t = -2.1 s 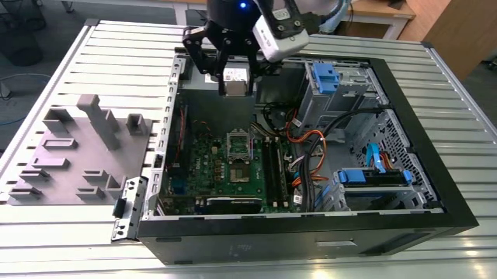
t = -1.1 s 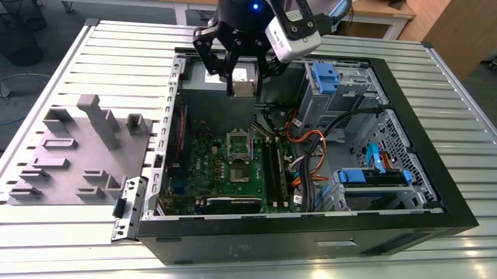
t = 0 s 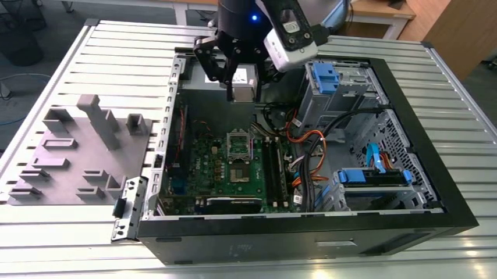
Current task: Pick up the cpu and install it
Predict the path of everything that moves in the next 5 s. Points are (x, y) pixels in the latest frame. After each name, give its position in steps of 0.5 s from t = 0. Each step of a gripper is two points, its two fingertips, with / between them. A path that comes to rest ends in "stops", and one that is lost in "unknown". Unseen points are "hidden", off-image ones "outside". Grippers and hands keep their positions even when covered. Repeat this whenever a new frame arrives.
silver square CPU: (243, 94) (243, 98) (242, 102) (242, 105) (242, 109) (242, 111) (242, 112) (243, 113) (243, 114) (243, 117) (243, 119)
gripper: (256, 101)/(233, 101) (256, 104)/(233, 105) (256, 108)/(233, 108) (256, 111)/(233, 112) (255, 116)/(233, 116) (255, 116)/(233, 116) (256, 116)/(234, 116) (256, 117)/(234, 117) (257, 121)/(234, 121) (257, 125)/(234, 125) (256, 127)/(234, 128)

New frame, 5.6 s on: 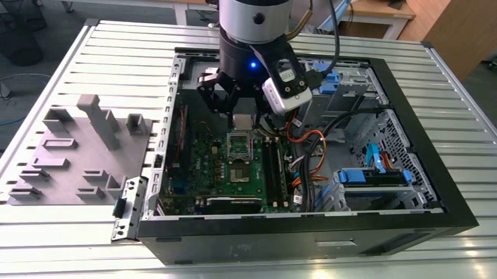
silver square CPU: (242, 122) (242, 122) (242, 123) (242, 124) (242, 125) (242, 126) (242, 128) (242, 131) (241, 135) (240, 139) (240, 145)
gripper: (257, 128)/(234, 128) (257, 128)/(234, 128) (257, 128)/(234, 129) (256, 129)/(234, 130) (256, 130)/(234, 131) (256, 132)/(234, 133) (256, 134)/(234, 134) (255, 136)/(234, 137) (255, 141)/(234, 142) (254, 146)/(233, 146) (253, 152)/(233, 152)

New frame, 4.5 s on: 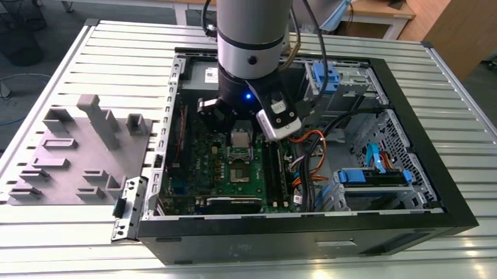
silver square CPU: (240, 139) (240, 145) (240, 151) (239, 157) (239, 160) (239, 162) (239, 164) (239, 164) (239, 164) (239, 166) (238, 169)
gripper: (254, 146)/(233, 146) (253, 152)/(233, 152) (253, 158)/(233, 159) (253, 163)/(233, 163) (253, 166)/(233, 166) (252, 169)/(233, 169) (252, 169)/(233, 170) (252, 169)/(233, 170) (252, 170)/(233, 170) (252, 171)/(233, 171) (252, 174)/(233, 174)

